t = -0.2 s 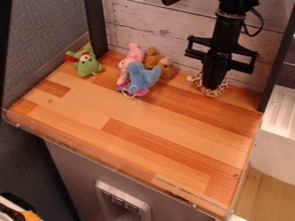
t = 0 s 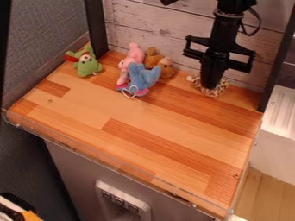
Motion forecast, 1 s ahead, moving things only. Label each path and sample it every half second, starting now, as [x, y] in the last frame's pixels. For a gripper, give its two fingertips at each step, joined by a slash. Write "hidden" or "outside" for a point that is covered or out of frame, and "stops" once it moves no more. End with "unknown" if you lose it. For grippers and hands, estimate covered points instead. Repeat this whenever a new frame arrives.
black robot gripper: [204, 86]/[212, 89] [148, 62]/[168, 64] [101, 45]/[125, 48]

